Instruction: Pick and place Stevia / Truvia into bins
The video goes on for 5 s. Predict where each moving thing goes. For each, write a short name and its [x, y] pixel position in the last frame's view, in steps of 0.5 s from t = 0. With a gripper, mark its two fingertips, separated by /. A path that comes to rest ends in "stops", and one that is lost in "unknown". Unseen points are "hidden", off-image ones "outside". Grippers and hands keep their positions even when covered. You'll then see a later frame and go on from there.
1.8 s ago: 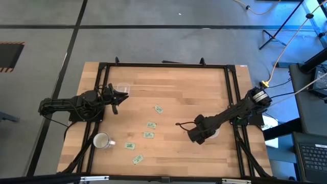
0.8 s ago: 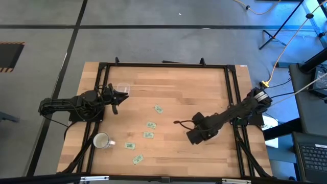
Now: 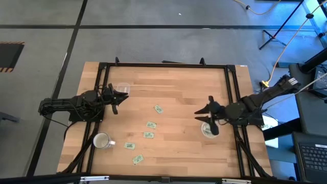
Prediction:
robot's left gripper: [128, 94]/[129, 96] [127, 91]/[128, 93] [134, 96]/[135, 101] [152, 104]/[150, 110] [161, 103]/[159, 108] [160, 107]/[157, 112] [162, 106]/[159, 110] [162, 108]/[159, 112] [160, 109]/[157, 113] [161, 109]/[159, 111] [161, 109]/[160, 110]
robot's right gripper: [194, 119]/[194, 114] [202, 117]/[201, 112] [202, 116]/[202, 112] [202, 116]/[202, 112] [202, 117]/[202, 113] [203, 120]/[202, 116] stops

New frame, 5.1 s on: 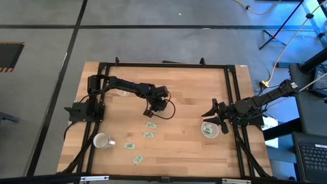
robot's left gripper: [161, 109]/[160, 110] [160, 106]/[160, 108] [160, 106]/[159, 107] [162, 106]/[161, 108] [161, 107]/[159, 109] [160, 107]/[160, 107] [153, 96]/[153, 96] [139, 83]/[139, 83] [132, 83]/[132, 83] [127, 85]/[127, 85] [126, 85]/[126, 85]

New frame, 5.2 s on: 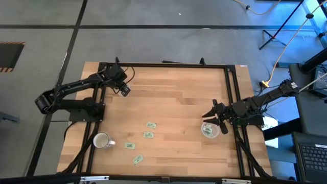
green sweetener packet: [151, 125] [151, 125] [151, 125] [151, 125] [151, 125] [152, 125] [152, 125] [153, 125] [152, 125] [146, 120] hidden
robot's left gripper: [126, 85]/[126, 85] [126, 85]/[127, 86] [131, 79]/[132, 81] [152, 111]/[150, 115] [156, 120]/[155, 125] [157, 122]/[155, 127] [156, 123]/[154, 127] [155, 123]/[154, 126] [155, 124]/[154, 125] [150, 121]/[150, 121] [136, 96]/[136, 96]

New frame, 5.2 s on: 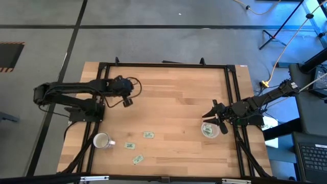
green sweetener packet: [149, 135] [149, 135] [149, 135] [149, 135] [149, 135] [149, 135] [149, 135] [148, 135] [148, 134] [146, 131] [142, 120]
robot's left gripper: [131, 91]/[132, 91] [126, 86]/[126, 86] [125, 86]/[125, 87] [124, 82]/[126, 84] [147, 102]/[146, 106] [152, 126]/[151, 131] [155, 131]/[154, 135] [153, 132]/[151, 135] [152, 133]/[151, 134] [150, 132]/[150, 132] [146, 112]/[146, 112]

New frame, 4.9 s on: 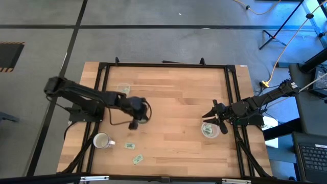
green sweetener packet: [142, 120] hidden hidden hidden hidden hidden hidden [125, 91] stops
robot's left gripper: [148, 119]/[148, 119] [137, 94]/[137, 94] [128, 84]/[128, 84] [126, 84]/[126, 84] [126, 86]/[126, 86] [125, 85]/[126, 86] [137, 93]/[137, 95] [141, 126]/[138, 130] [139, 142]/[137, 146] [136, 143]/[133, 146] [136, 144]/[134, 145]

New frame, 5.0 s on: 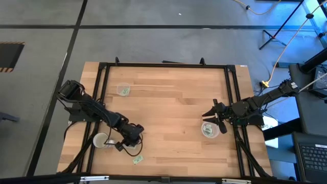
green sweetener packet: [131, 146] [132, 146] [133, 144] [134, 130] [126, 98] [123, 88] [123, 86] hidden hidden hidden [126, 90]
robot's left gripper: [136, 144]/[134, 145] [136, 143]/[135, 145] [137, 145]/[137, 145] [141, 129]/[141, 129] [129, 91]/[129, 91] [123, 83]/[123, 83] [123, 82]/[123, 82] [123, 85]/[123, 85] [123, 84]/[125, 85] [145, 99]/[144, 102] [147, 137]/[143, 141]

